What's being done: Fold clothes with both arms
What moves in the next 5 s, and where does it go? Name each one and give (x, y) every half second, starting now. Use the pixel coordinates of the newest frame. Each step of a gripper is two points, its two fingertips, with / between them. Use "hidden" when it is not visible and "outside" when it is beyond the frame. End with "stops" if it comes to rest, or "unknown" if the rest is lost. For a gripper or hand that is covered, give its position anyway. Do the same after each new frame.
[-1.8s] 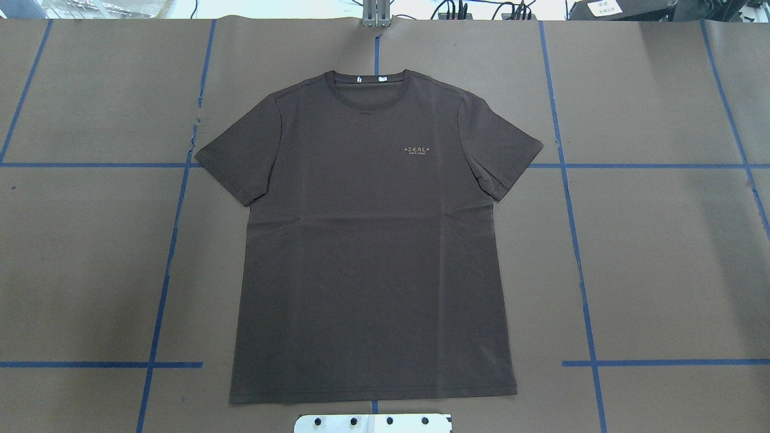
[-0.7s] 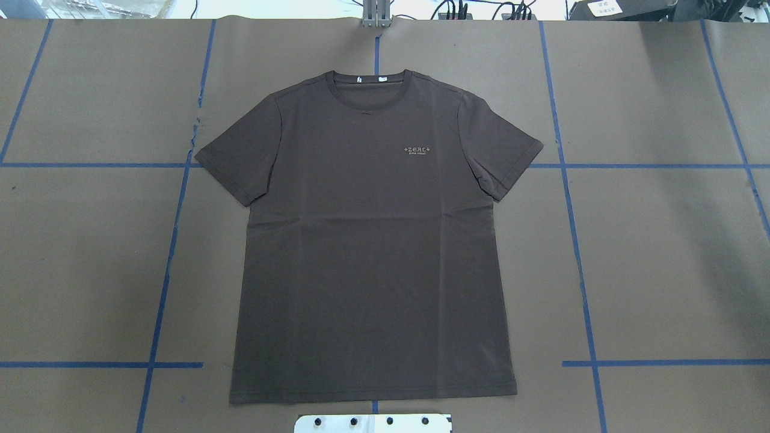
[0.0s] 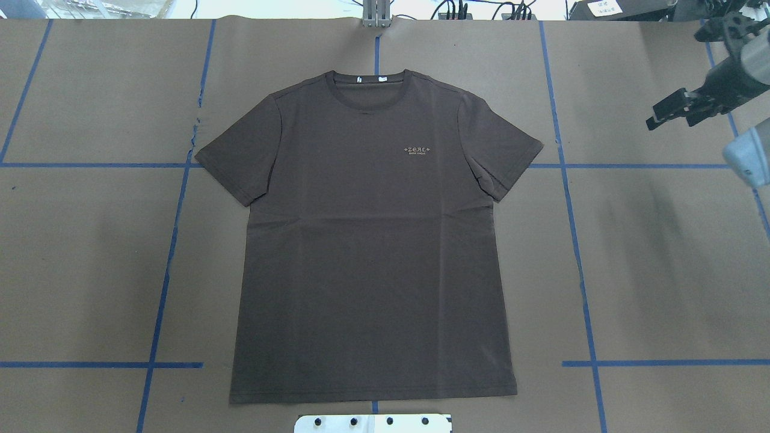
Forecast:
robot's right gripper: (649, 126)/(686, 122) (548, 127)/(587, 125) (518, 138)/(557, 138) (516, 140)/(555, 139) (517, 145)/(551, 145) (522, 147)/(542, 147) (522, 141)/(523, 141) (502, 128)/(502, 128) (438, 130)/(438, 130) (406, 144)/(414, 143) (403, 139)/(437, 136)

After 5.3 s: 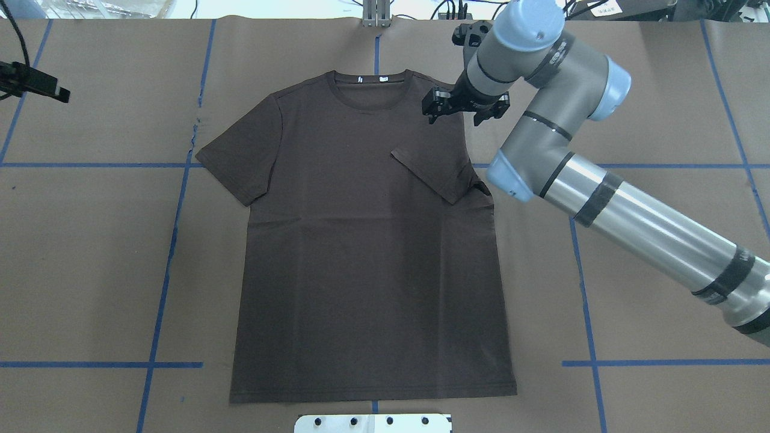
robot's left gripper: (25, 93)/(68, 99) (135, 133)/(178, 130) (175, 141)/(216, 135) (179, 146)/(219, 142) (183, 146)/(222, 142) (184, 150)/(222, 146) (188, 155)/(223, 151) (197, 154)/(216, 152) (211, 151)/(212, 151) (265, 137)/(266, 137) (324, 127)/(325, 127)
robot's right gripper: (434, 120)/(476, 122) (514, 113)/(557, 109) (529, 118)/(572, 111) (527, 119)/(569, 112) (526, 119)/(569, 113) (527, 120)/(569, 113) stops

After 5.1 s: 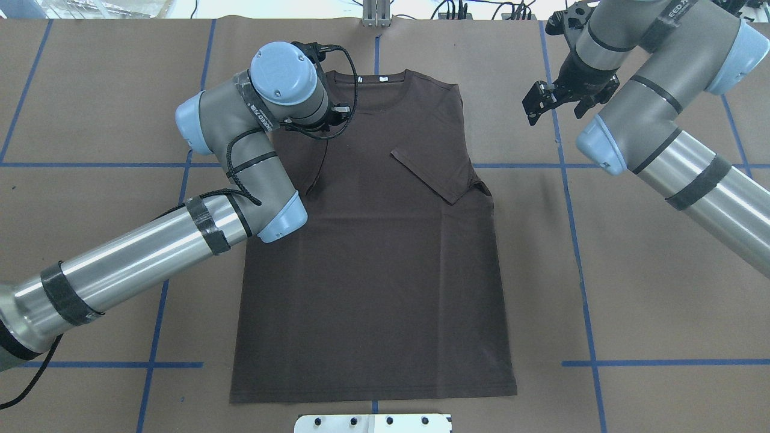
robot's left gripper: (326, 127)/(327, 127) (335, 134)/(338, 134) (314, 138)/(348, 132) (256, 162)/(300, 156) (215, 185)/(261, 180) (211, 190)/(258, 185) (212, 190)/(258, 185) (212, 190)/(258, 185) (212, 191)/(258, 186) (215, 219)/(261, 212) (202, 321)/(249, 306)
robot's right gripper: (532, 123)/(575, 116) (535, 125)/(578, 119) (530, 131)/(571, 127) (515, 182)/(556, 184) (506, 299)/(552, 304) (493, 371)/(540, 374) (492, 387)/(540, 389) (495, 388)/(529, 389) (510, 388)/(511, 388) (508, 384)/(509, 384) (505, 377)/(506, 377)

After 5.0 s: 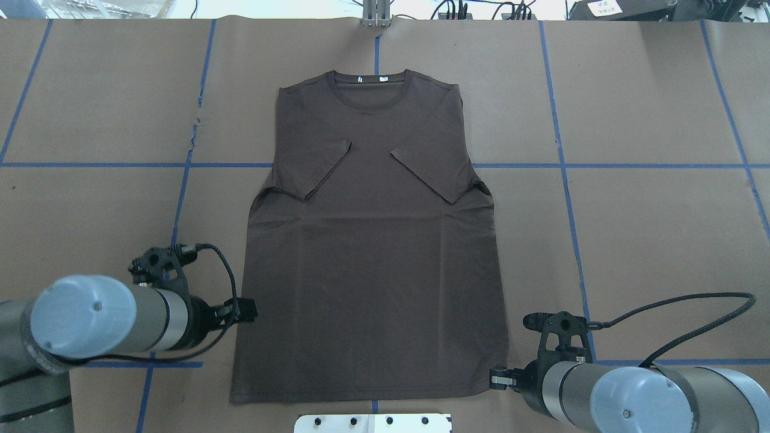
dark brown T-shirt: (372, 244) (372, 244) (372, 244) (371, 244) (367, 244) (367, 247) (381, 264) (393, 279) (392, 266) (385, 225) (382, 205)
robot's left gripper: (203, 330)/(251, 314) (215, 401)/(262, 378) (216, 408)/(261, 385) (221, 404)/(256, 386) (237, 395)/(241, 393) (239, 397)/(241, 396) (270, 401)/(272, 400) (268, 412)/(270, 411) (267, 391)/(269, 390) (262, 305)/(264, 305) (260, 220)/(262, 219)
robot's right gripper: (504, 376)/(505, 376) (504, 371)/(505, 371) (504, 369)/(505, 369) (505, 367)/(506, 368) (507, 364)/(508, 364) (513, 363)/(515, 363) (543, 388)/(544, 389) (562, 417)/(564, 417) (530, 349)/(531, 349) (502, 235)/(504, 235) (492, 160)/(493, 159)

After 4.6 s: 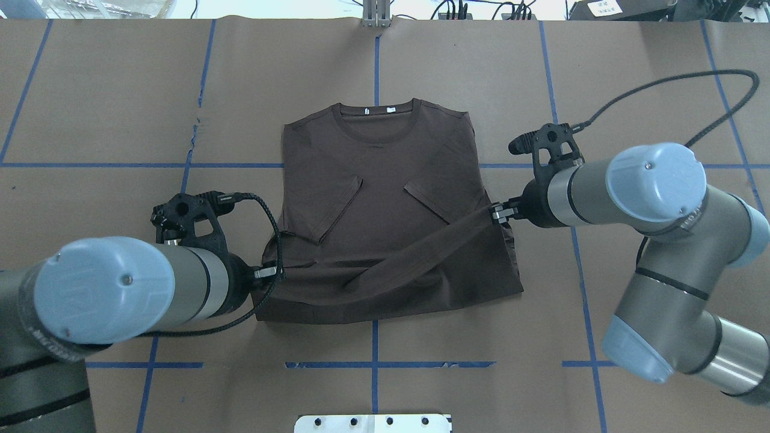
dark brown T-shirt: (384, 215) (381, 201) (380, 193) (380, 189) (380, 186) (380, 185) (380, 185) (380, 185) (380, 185) (380, 185) (385, 190)
robot's left gripper: (261, 279)/(263, 278) (258, 203)/(260, 202) (252, 159)/(253, 159) (251, 147)/(252, 147) (264, 135)/(265, 135) (262, 132)/(264, 131) (247, 129)/(277, 125) (240, 122)/(285, 117) (241, 120)/(287, 114) (243, 118)/(289, 111) (245, 116)/(291, 109)
robot's right gripper: (498, 210)/(499, 210) (492, 146)/(493, 145) (491, 120)/(492, 119) (495, 115)/(496, 114) (491, 111)/(492, 110) (492, 112)/(493, 112) (474, 118)/(505, 111) (477, 163)/(517, 161) (483, 215)/(523, 213) (488, 224)/(512, 223) (510, 237)/(510, 237)

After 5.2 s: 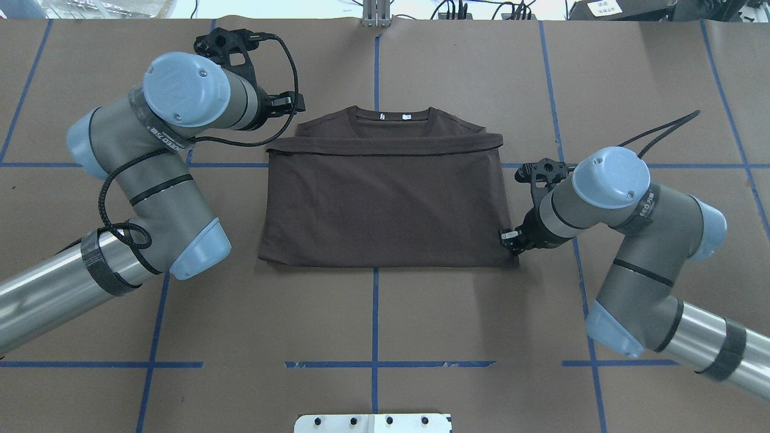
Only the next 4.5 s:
dark brown T-shirt: (387, 192) (430, 240) (468, 284) (468, 284) (468, 284) (467, 284) (454, 277) (406, 249) (391, 229) (379, 210)
robot's left gripper: (246, 116)/(292, 109) (249, 118)/(295, 110) (258, 158)/(304, 147) (287, 265)/(328, 244) (302, 308)/(340, 285) (317, 295)/(334, 285) (316, 259)/(316, 259) (281, 183)/(282, 183) (293, 115)/(294, 114) (310, 95)/(313, 94)
robot's right gripper: (515, 251)/(516, 251) (567, 354)/(567, 354) (545, 400)/(565, 397) (494, 299)/(542, 300) (487, 256)/(535, 260) (487, 253)/(535, 257) (489, 250)/(537, 255) (491, 250)/(538, 255) (492, 247)/(540, 252) (493, 243)/(540, 248)

